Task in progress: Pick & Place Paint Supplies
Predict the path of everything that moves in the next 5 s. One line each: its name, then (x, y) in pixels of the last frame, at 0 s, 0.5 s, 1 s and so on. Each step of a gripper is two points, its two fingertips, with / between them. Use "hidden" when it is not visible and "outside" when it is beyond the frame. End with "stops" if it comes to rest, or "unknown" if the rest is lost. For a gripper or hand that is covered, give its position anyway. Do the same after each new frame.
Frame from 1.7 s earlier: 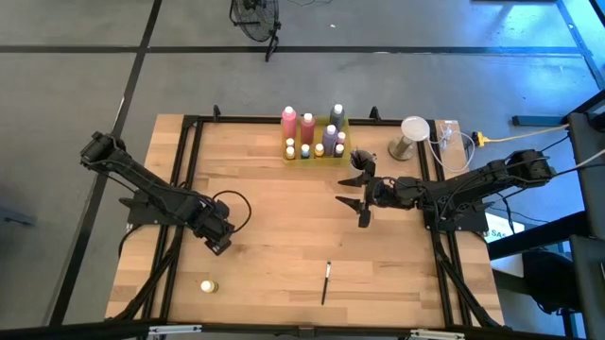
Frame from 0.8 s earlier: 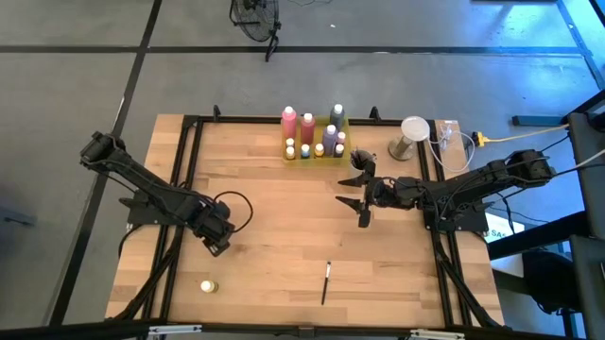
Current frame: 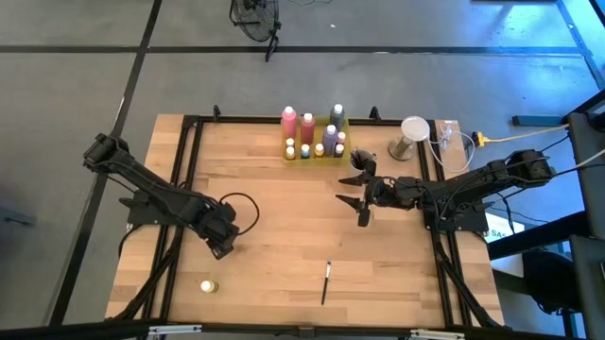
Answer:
robot's left gripper: (215, 234)/(219, 240) (215, 234)/(218, 241) (221, 228)/(224, 235) (231, 212)/(234, 219) (254, 205)/(256, 213) (270, 204)/(271, 212) (270, 204)/(271, 212) (283, 201)/(284, 208) (289, 202)/(289, 210) (289, 203)/(289, 211) (292, 199)/(292, 213)
robot's right gripper: (336, 195)/(338, 181) (335, 198)/(338, 183) (335, 194)/(338, 181) (329, 205)/(330, 191) (308, 214)/(308, 199) (287, 215)/(288, 200) (285, 219)/(286, 199) (285, 222)/(285, 200) (286, 222)/(287, 201) (287, 218)/(287, 206) (289, 216)/(289, 210)

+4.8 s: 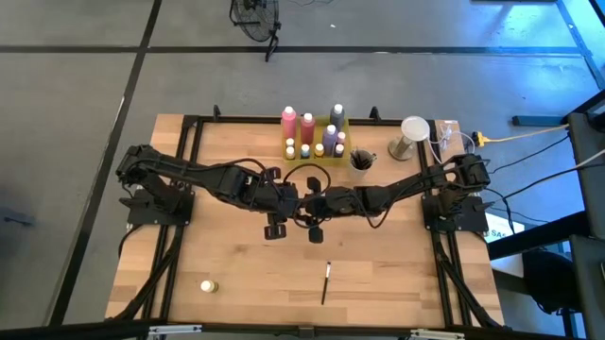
small dark green paint bottle: (287, 211) (287, 211) (287, 212) (287, 213) (286, 213) (287, 213) (287, 213) (287, 212) (287, 187) (298, 141) (303, 132)
robot's left gripper: (289, 201)/(290, 212) (288, 192)/(289, 206) (267, 192)/(269, 204) (267, 198)/(267, 210) (284, 204)/(283, 216) (285, 206)/(284, 218) (288, 207)/(287, 219) (286, 208)/(285, 216) (289, 191)/(289, 199) (303, 128)/(304, 136) (305, 125)/(307, 131)
robot's right gripper: (288, 216)/(288, 209) (288, 216)/(288, 209) (285, 222)/(284, 215) (284, 221)/(284, 214) (285, 221)/(284, 214) (286, 220)/(285, 213) (286, 221)/(286, 214) (286, 221)/(286, 209) (299, 219)/(301, 202) (315, 237)/(314, 219) (318, 237)/(318, 219)

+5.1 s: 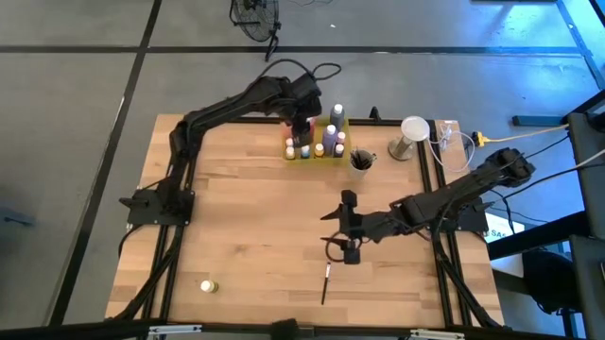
small dark green paint bottle: (303, 132) (302, 132) (303, 136) (303, 138) (302, 141) (301, 144) stops
robot's left gripper: (306, 124)/(308, 130) (298, 124)/(303, 127) (299, 125)/(305, 128) (302, 127)/(307, 130) (301, 130)/(307, 133) (302, 135)/(308, 137) (303, 137)/(309, 139) (302, 140)/(310, 144) (303, 139)/(309, 142) (299, 134)/(305, 138) (290, 145)/(293, 153)
robot's right gripper: (320, 238)/(320, 219) (329, 232)/(331, 213) (333, 243)/(335, 224) (348, 253)/(349, 233) (353, 255)/(354, 235) (354, 255)/(355, 235) (355, 257)/(356, 237) (356, 259)/(356, 239) (356, 259)/(356, 239) (356, 259)/(356, 239) (354, 251)/(357, 232)

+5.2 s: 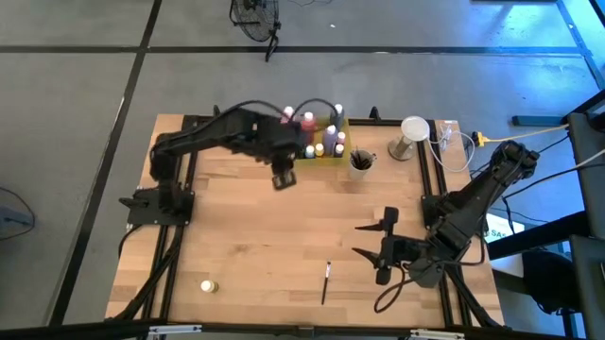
robot's left gripper: (288, 153)/(290, 162) (278, 172)/(278, 182) (243, 156)/(245, 167) (235, 166)/(237, 176) (240, 182)/(242, 190) (241, 200)/(240, 209) (236, 211)/(233, 220) (234, 214)/(230, 223) stops
robot's right gripper: (353, 248)/(356, 228) (341, 243)/(343, 224) (334, 250)/(336, 234) (327, 261)/(328, 244) (321, 250)/(335, 242) (313, 257)/(329, 255) (321, 261)/(337, 259) (324, 263)/(338, 263) (323, 263)/(337, 263) (328, 267)/(341, 268) (332, 269)/(341, 270)

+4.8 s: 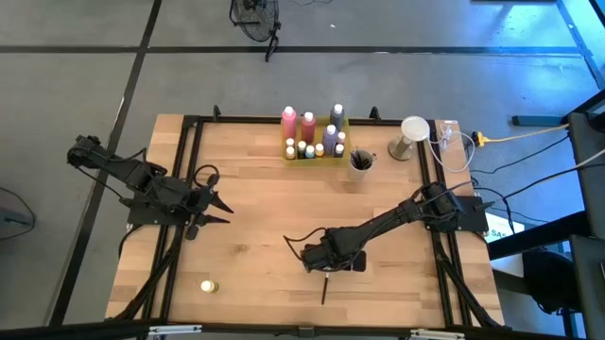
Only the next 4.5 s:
black-handled paintbrush: (326, 283) (330, 284) (332, 286) hidden (331, 257) (340, 218) (360, 177) (364, 167) stops
robot's right gripper: (330, 268)/(342, 269) (334, 268)/(339, 269) (336, 268)/(336, 268) (328, 259)/(328, 259) (328, 229)/(328, 229) (330, 192)/(330, 192) (367, 163)/(367, 163) (375, 146)/(375, 146) (372, 143)/(372, 143) (370, 148)/(370, 148)

